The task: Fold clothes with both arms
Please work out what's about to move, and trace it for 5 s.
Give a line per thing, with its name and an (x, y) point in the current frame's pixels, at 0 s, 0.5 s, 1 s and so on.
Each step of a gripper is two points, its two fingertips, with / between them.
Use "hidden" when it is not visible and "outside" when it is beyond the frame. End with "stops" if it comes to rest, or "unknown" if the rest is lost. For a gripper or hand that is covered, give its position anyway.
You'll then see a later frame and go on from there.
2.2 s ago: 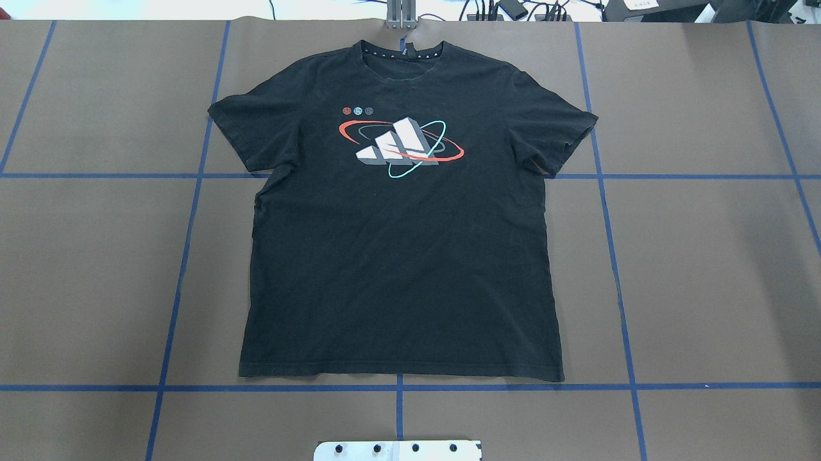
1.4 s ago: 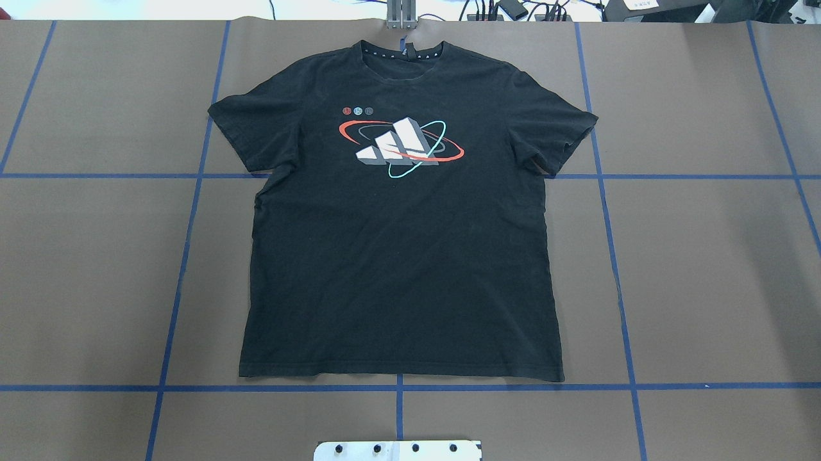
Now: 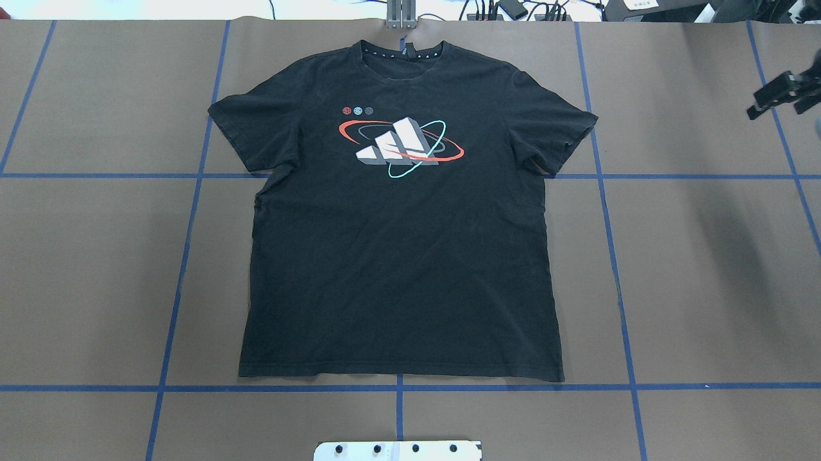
robot's left gripper: outside (0, 66)/(34, 83) (18, 71)/(51, 87) stops
robot's right gripper: (747, 115)/(791, 110) (652, 91)/(693, 94) (590, 98)/(629, 104) (575, 104)/(610, 110) (573, 115)/(603, 118) (577, 117)/(596, 119) (584, 117)/(584, 117) (569, 102)/(570, 102) (522, 84)/(522, 84) (484, 84)/(485, 84) (461, 101)/(462, 101)

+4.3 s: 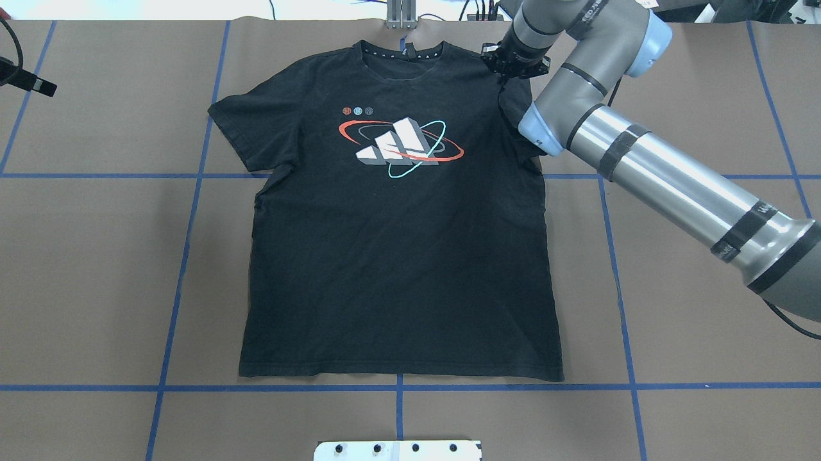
robot's left gripper: (22, 74)/(54, 91) (22, 75)/(54, 92) (22, 74)/(54, 91) (44, 70)/(75, 88) (105, 72)/(140, 87) (157, 72)/(195, 79) (184, 84)/(220, 91) (194, 91)/(222, 97) (203, 99)/(227, 104) (211, 105)/(228, 109) (218, 106)/(221, 106)
robot's right gripper: (501, 82)/(501, 82) (469, 92)/(470, 92) (458, 106)/(458, 106) (453, 97)/(459, 99) (447, 79)/(485, 84) (492, 71)/(539, 73) (601, 83)/(647, 79) (633, 92)/(679, 85) (634, 92)/(680, 85) (632, 93)/(678, 86) (628, 92)/(673, 85)

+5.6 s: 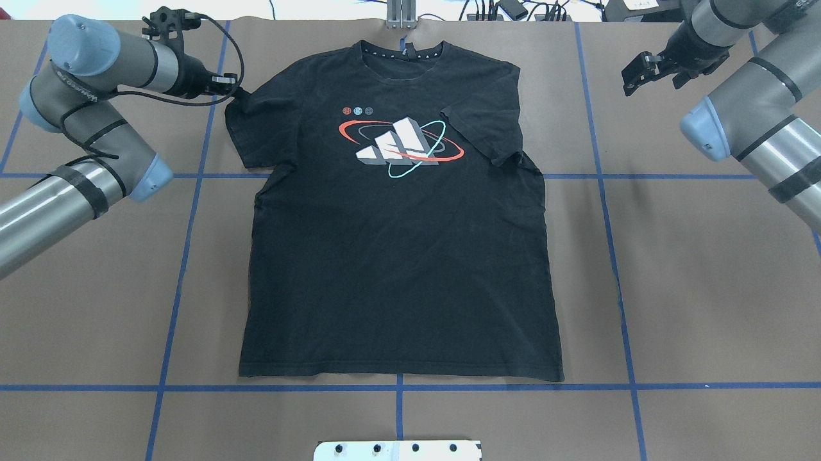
robot's left gripper: (244, 94)/(245, 94) (319, 96)/(320, 96) (356, 98)/(356, 98) (358, 100)/(370, 95) (344, 110)/(382, 97) (304, 148)/(341, 139) (255, 226)/(293, 222) (234, 310)/(278, 307) (229, 342)/(275, 339) (229, 353)/(273, 352) (242, 355)/(267, 354)
robot's right gripper: (627, 93)/(672, 86) (625, 93)/(671, 86) (625, 94)/(670, 87) (625, 94)/(670, 88) (618, 97)/(665, 95) (602, 158)/(650, 162) (598, 249)/(650, 255) (593, 317)/(647, 326) (592, 326)/(647, 334) stops

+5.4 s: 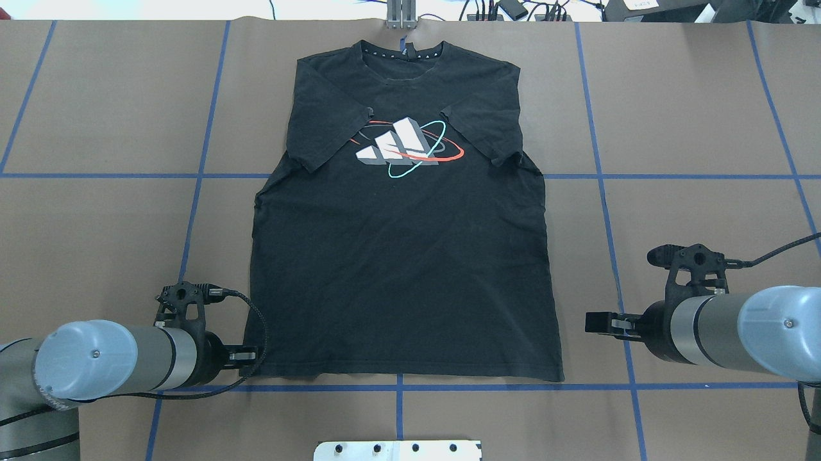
robot's left gripper: (240, 357)/(264, 356) (232, 360)/(256, 360) (234, 363)/(257, 363) (237, 366)/(258, 366) (238, 371)/(259, 371) (247, 372)/(253, 372) (252, 371)/(252, 371) (254, 371)/(254, 371) stops
robot's right gripper: (592, 326)/(647, 334) (592, 326)/(647, 334) (592, 326)/(647, 334) (592, 326)/(647, 334) (592, 325)/(647, 334) (592, 326)/(647, 334) (592, 326)/(647, 335) (584, 328)/(637, 338) (560, 343)/(609, 356) (542, 364)/(583, 374) (541, 367)/(568, 374)

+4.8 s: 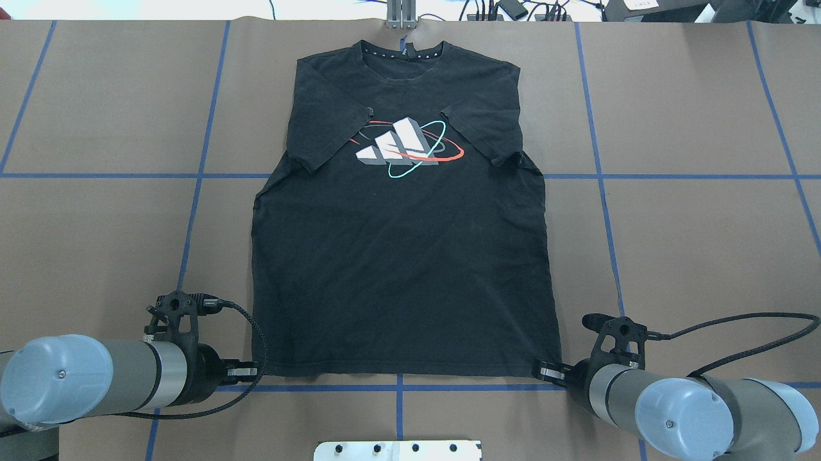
black printed t-shirt: (403, 219) (403, 219) (403, 219) (403, 219) (403, 219) (404, 243) (405, 285) (408, 309) (409, 277) (409, 248) (407, 231)
robot's left gripper: (259, 370)/(259, 370) (259, 371)/(259, 371) (259, 371)/(259, 371) (259, 371)/(259, 371) (259, 371)/(260, 371) (257, 381)/(258, 381) (233, 448)/(233, 448) outside (233, 423)/(233, 423) (252, 298)/(252, 298) (252, 215)/(253, 215)
robot's right gripper: (538, 366)/(569, 374) (545, 372)/(570, 378) (546, 380)/(568, 385) (553, 382)/(565, 384) (560, 383)/(560, 383) (563, 394)/(564, 394) (588, 453)/(588, 453) outside (628, 398)/(628, 398) (604, 294)/(604, 294) (588, 221)/(588, 221)

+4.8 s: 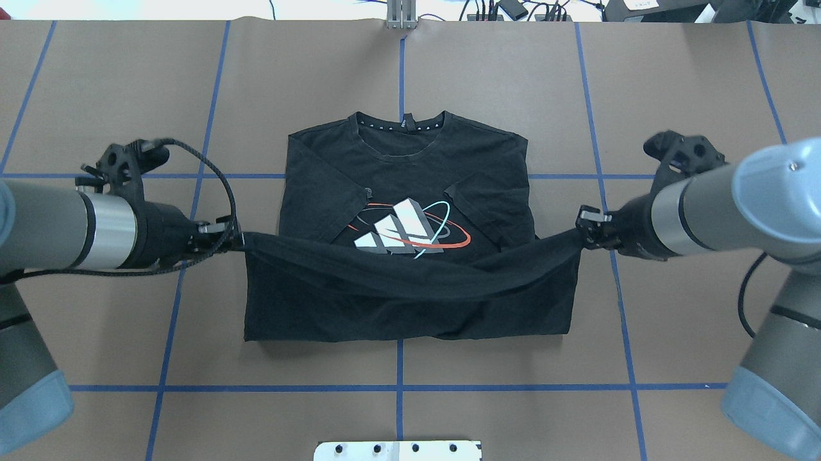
black printed t-shirt: (408, 237) (406, 221) (407, 219) (407, 216) (407, 212) stops
robot's left gripper: (253, 243)/(253, 243) (251, 183)/(251, 183) (272, 164)/(272, 164) (285, 149)/(286, 149) (276, 139)/(276, 139) (280, 136)/(280, 136) (280, 135)/(280, 135) (276, 132)/(278, 132) (252, 118)/(283, 118) (228, 150)/(269, 152) (237, 237)/(274, 238)
robot's right gripper: (588, 243)/(588, 243) (586, 194)/(586, 194) (567, 170)/(567, 170) (556, 158)/(556, 158) (561, 154)/(561, 154) (563, 156)/(563, 156) (562, 156)/(562, 156) (564, 157)/(567, 157) (548, 132)/(582, 140) (555, 133)/(601, 137) (578, 158)/(625, 158)

